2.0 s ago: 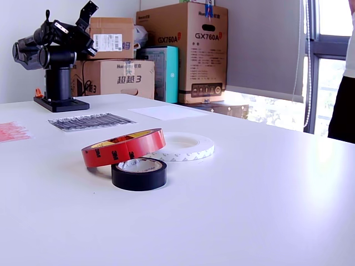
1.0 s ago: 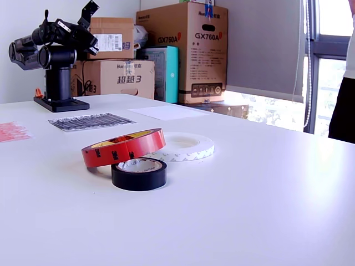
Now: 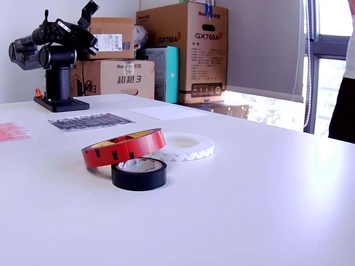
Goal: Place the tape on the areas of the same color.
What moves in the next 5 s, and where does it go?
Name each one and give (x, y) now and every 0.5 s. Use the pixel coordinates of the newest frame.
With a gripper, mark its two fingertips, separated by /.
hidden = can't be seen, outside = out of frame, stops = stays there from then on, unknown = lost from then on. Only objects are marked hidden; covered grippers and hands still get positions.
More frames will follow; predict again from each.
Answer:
black robot gripper: (95, 54)/(98, 51) (95, 54)/(98, 51) (95, 54)/(98, 51) (95, 54)/(98, 51) (95, 54)/(98, 51) (95, 52)/(98, 49) (95, 43)/(99, 39) outside outside outside outside

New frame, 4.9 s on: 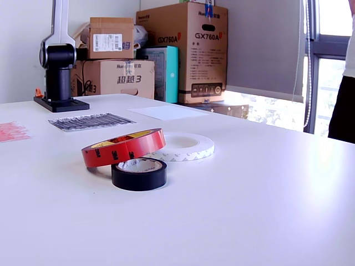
black robot gripper: outside (135, 8)/(140, 7) (132, 24)/(137, 23) (127, 51)/(132, 50) (146, 78)/(151, 77) (155, 95)/(161, 95) (141, 99)/(149, 98) (145, 86)/(169, 83) (128, 106)/(161, 101) (123, 121)/(156, 116) (124, 129)/(157, 125)

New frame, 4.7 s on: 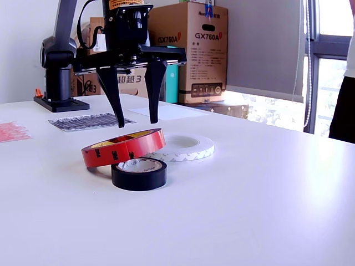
red tape roll: (124, 147) (122, 148) (120, 149) (120, 149) (120, 149) (97, 118) (69, 79) (42, 56) (27, 90) (12, 115) (4, 107)
black robot gripper: (121, 127)/(154, 122) (126, 131)/(159, 126) (131, 135)/(163, 130) (134, 138)/(166, 133) (137, 141)/(169, 137) (116, 114)/(142, 110) (89, 78)/(108, 75) (63, 57)/(77, 55) (45, 91)/(57, 91) (27, 117)/(38, 117) (14, 108)/(23, 109)

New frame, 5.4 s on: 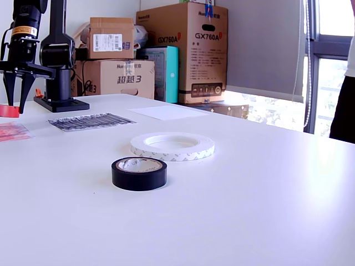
red tape roll: (3, 110) (3, 118) (2, 122) (2, 125) (3, 129) stops
black robot gripper: (12, 112)/(21, 113) (11, 118)/(21, 119) (10, 122)/(20, 123) (9, 123)/(23, 124) (4, 122)/(26, 122) (0, 100)/(19, 104) (68, 19)/(98, 20) (133, 22)/(160, 20) (141, 60)/(170, 56) (133, 91)/(163, 88) (126, 119)/(156, 118)

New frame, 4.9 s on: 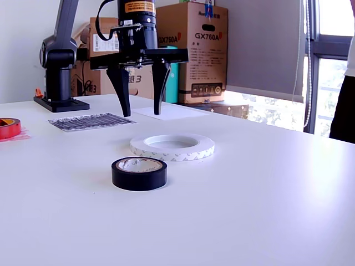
white tape roll: (172, 146) (172, 146) (172, 146) (172, 146) (172, 147) (172, 146) (172, 146) (172, 146) (172, 147) (180, 118) (189, 81)
black robot gripper: (127, 116)/(157, 114) (124, 132)/(154, 132) (125, 138)/(155, 137) (125, 138)/(155, 138) (120, 142)/(149, 142) (124, 143)/(146, 143) (129, 143)/(146, 143) (128, 143)/(146, 143) (127, 143)/(147, 143) (138, 116)/(156, 116) (152, 82)/(168, 80)

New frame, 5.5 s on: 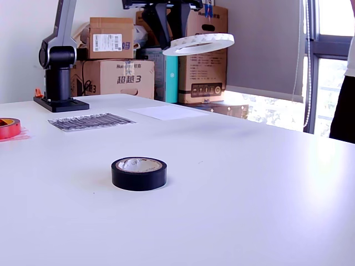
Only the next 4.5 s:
white tape roll: (199, 45) (204, 73) (173, 89) (163, 92) (164, 96) (165, 101) (166, 105) (168, 110) stops
black robot gripper: (165, 48)/(180, 45) (196, 75)/(202, 72) (168, 91)/(172, 89) (158, 95)/(162, 93) (158, 100)/(163, 97) (159, 104)/(163, 102) (161, 108)/(165, 105) (163, 110)/(168, 108) (163, 105)/(168, 103) (148, 56)/(159, 57)

